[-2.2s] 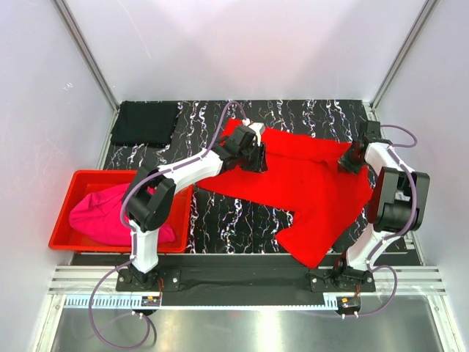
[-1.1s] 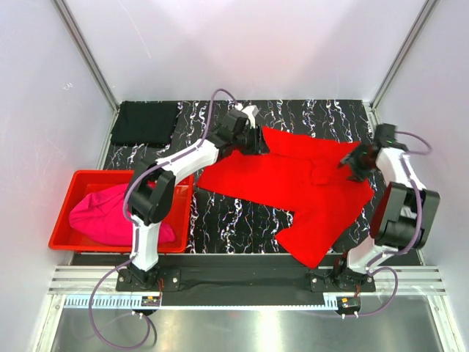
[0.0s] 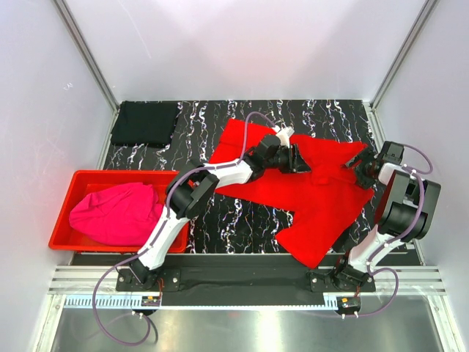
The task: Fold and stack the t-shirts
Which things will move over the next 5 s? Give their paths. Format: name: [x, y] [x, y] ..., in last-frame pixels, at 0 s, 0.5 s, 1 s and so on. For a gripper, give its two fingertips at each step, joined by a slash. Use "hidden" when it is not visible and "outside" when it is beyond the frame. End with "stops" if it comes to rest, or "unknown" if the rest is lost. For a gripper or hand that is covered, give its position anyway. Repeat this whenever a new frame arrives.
robot's left gripper: [305, 169]/[310, 169] [302, 170]/[308, 170] [302, 170]/[307, 170] [301, 170]/[307, 170] [301, 171]/[307, 171] [301, 172]/[308, 172] [305, 175]/[311, 175] [309, 179]/[314, 179] stops
robot's right gripper: [343, 166]/[353, 180] [339, 160]/[348, 174] [335, 159]/[340, 172] [335, 157]/[339, 167] [335, 164]/[337, 169] [337, 176]/[337, 176] [341, 187]/[341, 188] [353, 181]/[362, 192] [357, 161]/[365, 172] stops

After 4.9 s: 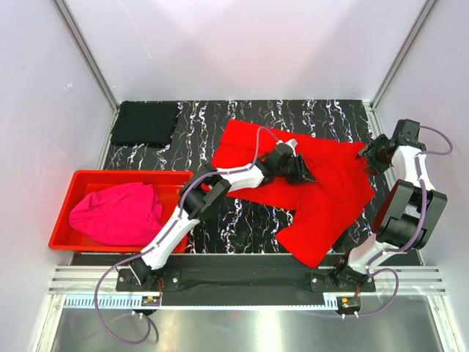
robot's left gripper: [310, 181]/[315, 179] [304, 182]/[312, 180] [311, 179]/[316, 179] [307, 184]/[313, 183] [309, 183]/[313, 183] [308, 184]/[314, 182] [288, 164]/[296, 165] [260, 164]/[268, 163] [262, 164]/[268, 163] [262, 162]/[268, 162] [260, 156]/[267, 154]
robot's right gripper: [356, 158]/[365, 169] [342, 165]/[351, 176] [342, 163]/[350, 172] [342, 163]/[351, 173] [343, 162]/[352, 171] [340, 160]/[348, 169] [313, 170]/[317, 172] [311, 183]/[316, 184] [309, 183]/[312, 184] [310, 181]/[310, 181] [302, 173]/[313, 178]

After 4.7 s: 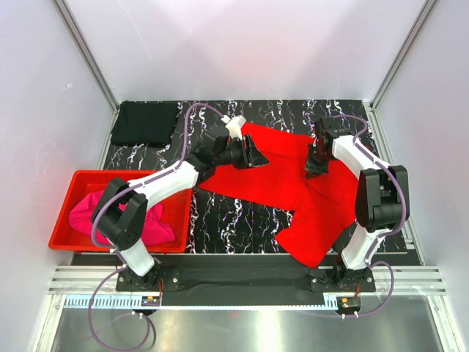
red t-shirt: [299, 183] [299, 183] [299, 183] [299, 183] [299, 178] [300, 173] [300, 170] stops
robot's left gripper: [262, 162]/[268, 161] [255, 140]/[262, 138] [242, 130]/[247, 128] [241, 132]/[246, 127] [239, 133]/[243, 127] [237, 131]/[241, 125] [230, 121]/[239, 114] [231, 132]/[243, 129] [239, 159]/[251, 158] [239, 157]/[249, 154] [237, 157]/[246, 153]
robot's right gripper: [305, 178]/[306, 178] [334, 155]/[346, 165] [353, 144]/[362, 154] [358, 142]/[367, 151] [364, 148]/[369, 153] [355, 128]/[360, 133] [352, 118]/[365, 132] [363, 147]/[380, 163] [343, 217]/[348, 225] [344, 227]/[348, 238] [337, 217]/[339, 221]

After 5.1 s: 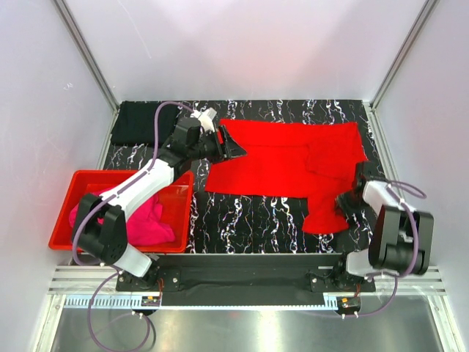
robot's left gripper: [236, 156]/[246, 153] [234, 156]/[244, 152] [235, 157]/[244, 153] [236, 158]/[245, 154] [236, 157]/[246, 153] [234, 158]/[244, 154] [210, 175]/[224, 169] [204, 183]/[216, 179] [204, 187]/[216, 183] [207, 187]/[209, 187] [209, 185]/[209, 185]
robot's right gripper: [336, 209]/[338, 213] [346, 190]/[352, 199] [348, 206]/[356, 217] [345, 201]/[353, 210] [346, 202]/[350, 207] [352, 208]/[352, 208] [360, 207]/[360, 207] [360, 208]/[360, 208] [360, 208]/[360, 208] [361, 208]/[361, 208] [368, 194]/[368, 194]

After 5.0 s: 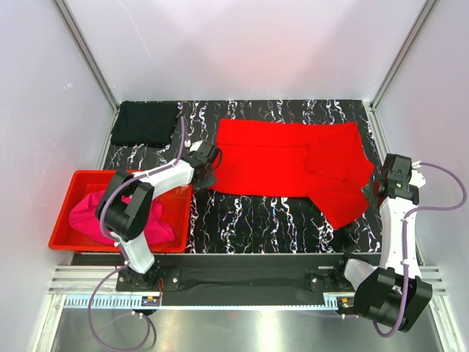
red t-shirt: [299, 165] [300, 162] [297, 154] [296, 150] [294, 148] stops
robot's left gripper: [209, 185]/[209, 185] [213, 171]/[213, 171] [213, 149]/[213, 149] [215, 146]/[215, 146] [213, 142]/[213, 142] [215, 142]/[215, 142] [217, 140]/[217, 140] [216, 141]/[216, 141] [213, 139]/[219, 137] [213, 125]/[222, 123] [221, 148]/[226, 147]
robot's right gripper: [367, 196]/[367, 196] [368, 185]/[368, 185] [372, 162]/[372, 162] [369, 145]/[369, 145] [364, 139]/[364, 139] [363, 137]/[363, 137] [361, 135]/[361, 135] [363, 131]/[363, 131] [359, 136]/[359, 136] [361, 125]/[365, 133] [357, 137]/[363, 145]

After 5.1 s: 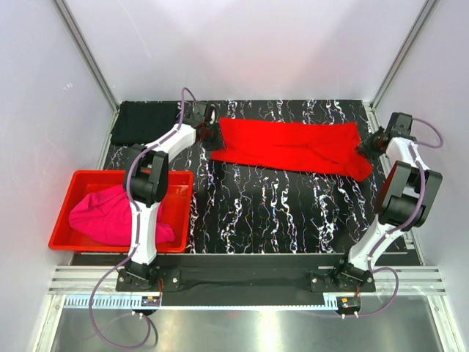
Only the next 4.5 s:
red t-shirt: [293, 147] [292, 147] [289, 157] [284, 161] stops
robot's left gripper: [221, 149]/[225, 148] [217, 155]/[220, 154] [212, 166]/[215, 165] [211, 166]/[216, 163] [217, 157]/[221, 154] [215, 155]/[221, 152] [226, 152]/[232, 150] [227, 157]/[232, 155] stops
robot's right gripper: [356, 149]/[358, 152] [359, 169]/[360, 171] [361, 179]/[366, 185] [344, 159]/[354, 170] [332, 161]/[341, 170] [329, 161]/[337, 170] [327, 175]/[335, 183] [331, 175]/[339, 183] [330, 178]/[336, 184] [332, 176]/[334, 178]

